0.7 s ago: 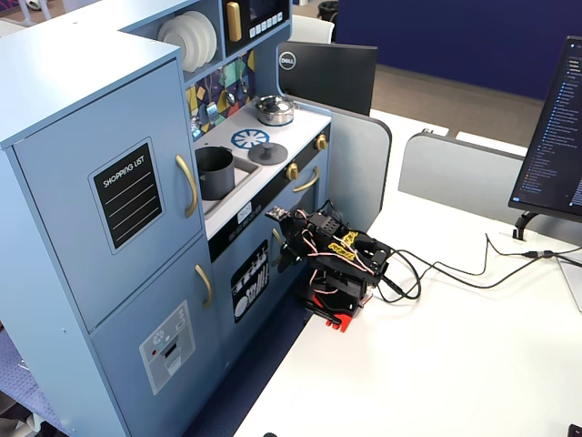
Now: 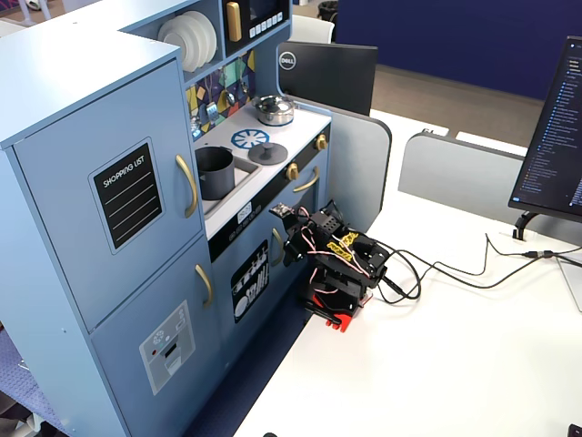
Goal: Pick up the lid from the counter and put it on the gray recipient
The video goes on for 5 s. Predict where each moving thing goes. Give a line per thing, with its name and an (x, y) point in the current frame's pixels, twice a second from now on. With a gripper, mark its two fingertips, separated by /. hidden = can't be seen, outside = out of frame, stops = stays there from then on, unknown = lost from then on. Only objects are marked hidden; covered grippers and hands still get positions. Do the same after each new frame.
gray pot lid: (267, 153) (267, 153) (267, 153) (267, 153) (267, 153) (267, 154) (262, 147) (255, 139) (249, 131) (228, 140) (218, 154)
black robot gripper: (285, 267)/(287, 264) (278, 208)/(281, 205) (272, 165)/(283, 161) (266, 152)/(288, 147) (261, 153)/(280, 147) (257, 154)/(272, 147) (252, 147)/(264, 140) (247, 137)/(256, 132) (241, 128)/(249, 124) (221, 137)/(228, 132) (208, 153)/(214, 147)

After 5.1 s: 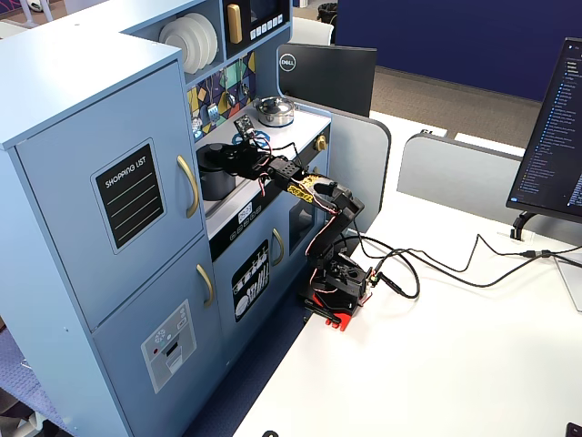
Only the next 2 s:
black robot gripper: (206, 157)/(211, 150) (202, 158)/(212, 150) (204, 162)/(217, 152) (237, 199)/(246, 188) (270, 244)/(276, 235)

